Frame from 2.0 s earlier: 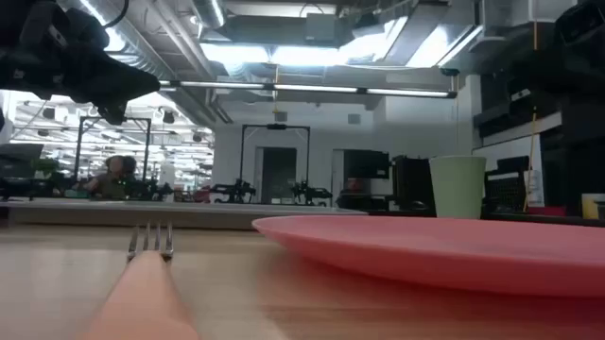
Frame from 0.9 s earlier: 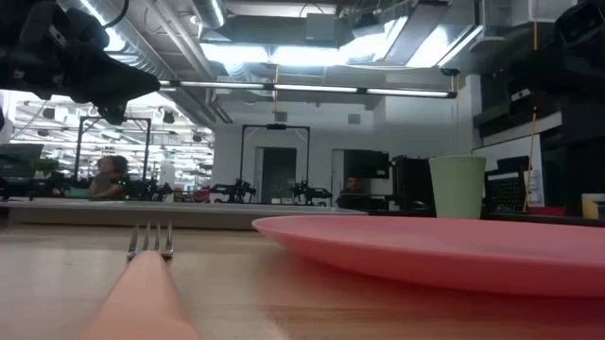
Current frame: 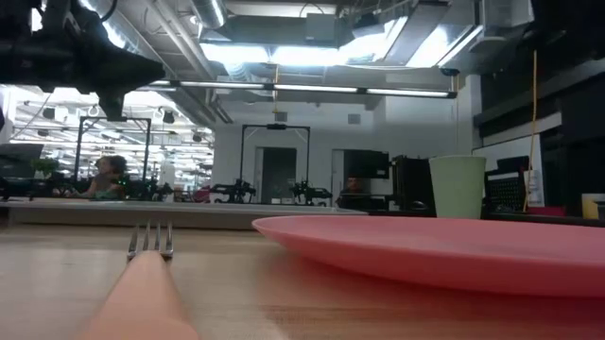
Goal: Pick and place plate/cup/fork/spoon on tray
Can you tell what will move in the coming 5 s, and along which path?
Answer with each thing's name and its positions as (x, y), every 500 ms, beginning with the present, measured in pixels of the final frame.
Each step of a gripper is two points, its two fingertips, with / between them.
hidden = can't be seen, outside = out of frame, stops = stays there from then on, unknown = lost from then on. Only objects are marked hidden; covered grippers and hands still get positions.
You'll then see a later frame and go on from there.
light green cup: (458, 192) (458, 192) (458, 192) (458, 192) (458, 192) (458, 192) (461, 192) (461, 188) (457, 182) (409, 166) (349, 146)
robot's right gripper: outside (443, 32)/(442, 35) (422, 74)/(427, 76) (441, 119)/(441, 123) (468, 150)/(467, 152) (464, 155)/(462, 155) (470, 174)/(468, 173) (460, 172)/(459, 171) (456, 168)/(456, 168) (377, 102)/(377, 102) (332, 118)/(332, 118)

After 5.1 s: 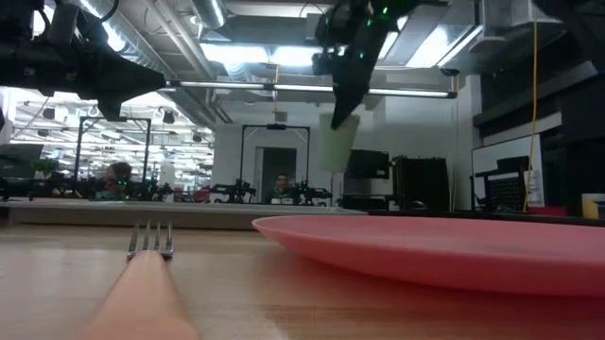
light green cup: (337, 143) (334, 173) (323, 183) (315, 188) stops
pink plastic plate: (463, 252) (463, 252) (463, 252) (463, 252) (463, 252) (463, 252) (463, 252) (463, 252) (463, 252) (458, 255) (452, 259)
robot's right gripper: (333, 127)/(333, 127) (333, 152)/(333, 152) (314, 168)/(314, 168) (314, 167)/(313, 168) (309, 141)/(308, 141) (380, 77)/(379, 81) (468, 98)/(464, 104) (453, 175)/(453, 179) (449, 206)/(449, 210) (455, 219)/(455, 224) (448, 207)/(448, 212)

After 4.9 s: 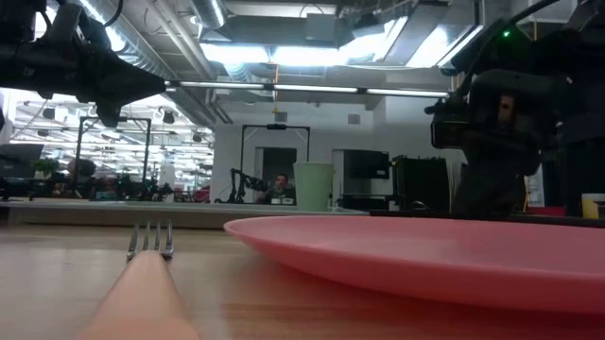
pink plastic plate: (452, 259) (452, 259) (452, 259) (451, 256) (451, 253) (446, 255) (418, 179) (297, 85) (255, 80) (214, 120) (199, 160)
robot's left gripper: (164, 86)/(163, 82) (164, 86)/(163, 82) (164, 87)/(163, 83) (164, 87)/(163, 84) (164, 87)/(163, 84) (164, 87)/(163, 84) (164, 87)/(163, 84) (165, 85)/(164, 82) (141, 88)/(138, 84) (133, 68)/(128, 63) (138, 70)/(133, 65)
robot's right gripper: (449, 207)/(448, 212) (448, 207)/(447, 212) (442, 198)/(441, 208) (444, 202)/(443, 213) (452, 213)/(452, 224) (463, 225)/(463, 237) (451, 207)/(451, 208) (353, 84)/(353, 84) (312, 47)/(312, 47) (256, 92)/(256, 92) (244, 139)/(244, 139)

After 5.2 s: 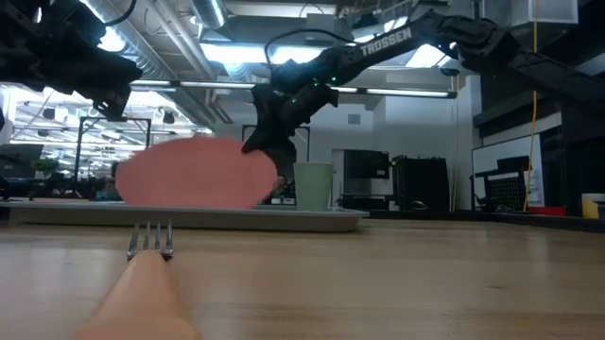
pink plastic plate: (196, 176) (197, 177) (198, 178) (199, 182) (203, 199) (219, 203) (217, 206) stops
robot's left gripper: (139, 71)/(135, 67) (139, 71)/(135, 67) (139, 71)/(135, 67) (139, 71)/(135, 67) (139, 71)/(135, 67) (139, 71)/(135, 67) (139, 73)/(135, 68) (144, 74)/(140, 70) (142, 77)/(139, 72) (131, 87)/(127, 82) outside
robot's right gripper: (244, 145)/(244, 145) (243, 147)/(243, 147) (239, 144)/(239, 145) (241, 148)/(243, 149) (237, 132)/(240, 136) (312, 72)/(312, 83) (406, 102)/(402, 115) (357, 160)/(357, 174) (196, 71)/(213, 92) outside (124, 24)/(158, 48)

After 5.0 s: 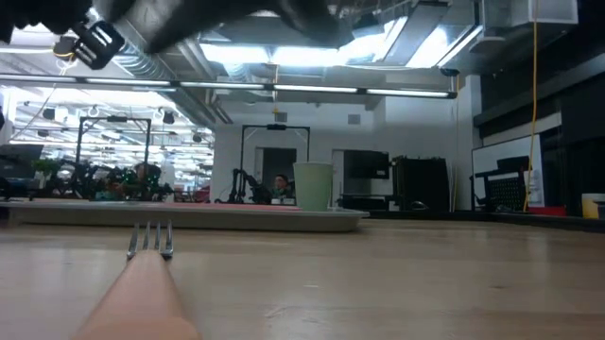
metal spoon: hidden hidden hidden hidden hidden (78, 244) (89, 243) (95, 242) stops
robot's left gripper: outside outside outside outside outside (17, 265)/(4, 267) (69, 252)/(61, 254) (18, 202)/(6, 203) outside outside outside
robot's right gripper: (124, 24)/(158, 48) (216, 149)/(249, 159) (220, 160)/(251, 168) (223, 163)/(253, 170) (223, 161)/(253, 169) (224, 161)/(254, 169) (223, 161)/(253, 169) (157, 130)/(196, 146) (110, 117)/(149, 136) (114, 103)/(149, 122) outside

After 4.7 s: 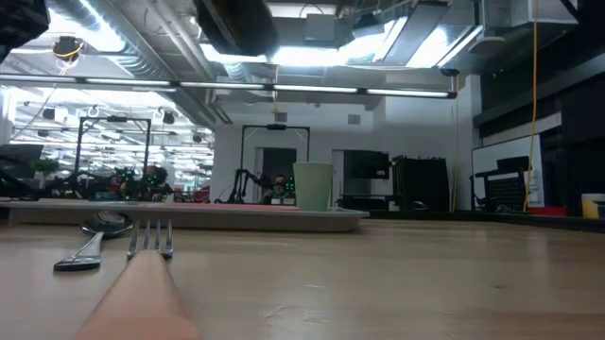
fork with peach handle: (144, 286) (144, 286) (144, 286) (136, 287) (188, 277) (255, 265) (322, 253) (304, 171) (318, 154) (334, 197) hidden
metal spoon: (95, 242) (95, 242) (95, 242) (95, 242) (88, 242) (80, 243) (72, 244) stops
robot's left gripper: outside outside outside (5, 75)/outside (15, 72)/(5, 70) (21, 69)/(12, 68) (30, 66)/(21, 65) (28, 63)/(19, 62) (28, 63)/(19, 62) (26, 62)/(17, 60) (23, 58)/(14, 56)
robot's right gripper: outside outside (84, 155)/(134, 177) (110, 230)/(156, 242) (201, 261)/(235, 262) (249, 257)/(268, 252) (256, 233)/(261, 233) (267, 116)/(271, 117) (314, 150)/(317, 150) (327, 192)/(330, 191) (320, 216)/(332, 214)

